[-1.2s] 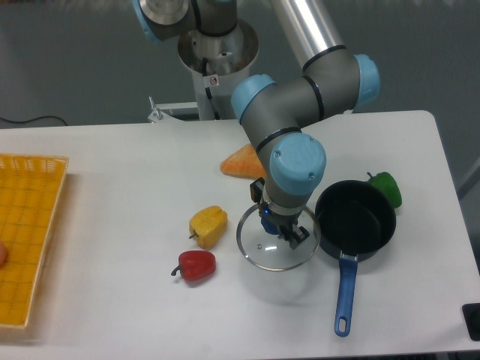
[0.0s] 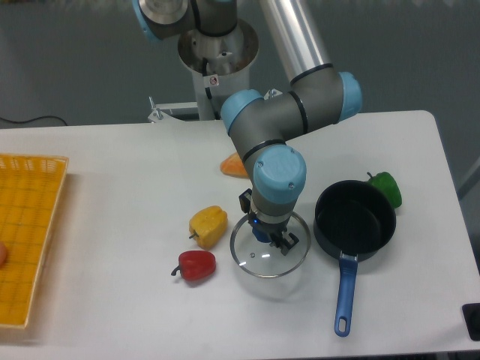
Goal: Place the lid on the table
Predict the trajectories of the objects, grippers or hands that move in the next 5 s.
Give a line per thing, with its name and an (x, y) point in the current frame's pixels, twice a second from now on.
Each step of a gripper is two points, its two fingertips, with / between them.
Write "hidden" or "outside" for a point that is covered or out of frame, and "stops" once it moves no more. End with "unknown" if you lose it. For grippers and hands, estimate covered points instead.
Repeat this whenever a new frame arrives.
glass lid with blue knob: (270, 243) (266, 244) (262, 246) (260, 248) (259, 250) (259, 249) (258, 249) (256, 250) (254, 249) stops
yellow bell pepper: (209, 226) (209, 226) (209, 226) (209, 226) (209, 226) (209, 226) (209, 226) (208, 226) (202, 223) stops
gripper: (271, 242)/(257, 226) (268, 243)/(253, 228) (263, 244)/(249, 228) (262, 247)/(247, 232) (260, 249)/(246, 234) (260, 250)/(244, 233) (261, 250)/(245, 233) (261, 251)/(244, 232) (261, 252)/(242, 231) (266, 257)/(240, 228) (281, 268)/(252, 238)

